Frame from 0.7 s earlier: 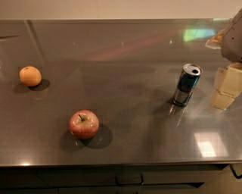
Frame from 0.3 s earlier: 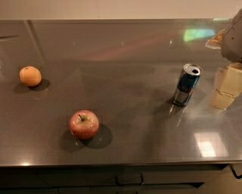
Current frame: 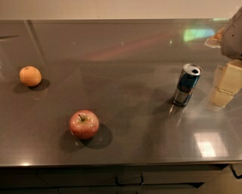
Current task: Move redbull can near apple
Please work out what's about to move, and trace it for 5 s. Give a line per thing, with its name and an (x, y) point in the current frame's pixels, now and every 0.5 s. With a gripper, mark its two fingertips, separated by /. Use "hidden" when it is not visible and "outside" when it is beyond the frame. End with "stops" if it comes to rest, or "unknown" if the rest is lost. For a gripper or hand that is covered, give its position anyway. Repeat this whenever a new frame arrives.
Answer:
blue and silver Red Bull can: (187, 85) (187, 85) (187, 85) (187, 85) (187, 85) (187, 85) (187, 85) (187, 85) (181, 87) (171, 90) (157, 94)
robot gripper: (214, 108)/(205, 44) (207, 101)/(203, 42) (201, 99)/(201, 43) (197, 99)/(198, 47) (195, 101)/(197, 50) (191, 97)/(193, 56) (188, 94)/(190, 63) (185, 89)/(188, 68) (180, 89)/(182, 69) (170, 91)/(172, 71) (156, 96)/(157, 74)

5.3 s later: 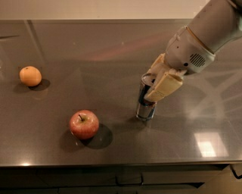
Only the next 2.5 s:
blue and silver Red Bull can: (148, 97) (136, 101) (129, 105) (125, 106) (121, 107) (119, 108)
robot gripper: (147, 100)/(148, 77) (136, 105)/(135, 81) (128, 109)/(126, 84) (124, 110)/(122, 85) (121, 110)/(118, 87) (119, 111)/(116, 87)

